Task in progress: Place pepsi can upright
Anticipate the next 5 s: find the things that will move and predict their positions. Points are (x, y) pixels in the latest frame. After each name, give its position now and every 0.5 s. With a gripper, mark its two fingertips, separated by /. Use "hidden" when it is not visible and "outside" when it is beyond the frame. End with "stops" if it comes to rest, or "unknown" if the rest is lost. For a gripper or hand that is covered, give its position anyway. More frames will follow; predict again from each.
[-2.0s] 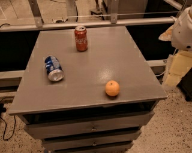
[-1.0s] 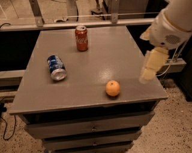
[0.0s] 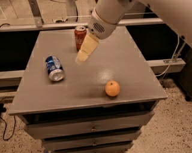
blue pepsi can: (55, 68) (54, 69) (57, 68) (55, 68) (54, 69) (55, 68) (55, 68) (57, 67) (61, 62) (65, 54) (66, 48)
robot gripper: (78, 63)/(89, 26) (73, 63)/(87, 28) (59, 64)/(82, 34) (40, 68)/(74, 47) (31, 71)/(69, 52) (28, 73)/(66, 57) (33, 76)/(62, 61) (42, 70)/(61, 58) (47, 62)/(63, 52) (50, 50)/(64, 43) (51, 39)/(61, 34)

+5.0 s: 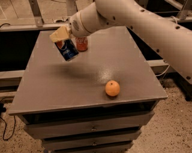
blue pepsi can: (66, 48) (70, 49) (74, 50) (81, 50) (93, 49) (106, 48) (112, 50) (112, 52) (112, 55) (114, 55) (115, 55)
robot gripper: (51, 39)/(61, 34) (56, 41)/(64, 36) (62, 44)/(67, 38) (70, 45)/(74, 38) (84, 45)/(89, 37) (99, 44)/(104, 36) (107, 46)/(112, 37) (108, 49)/(112, 40) (109, 51)/(113, 43) (118, 49)/(120, 34) (128, 47)/(127, 26)

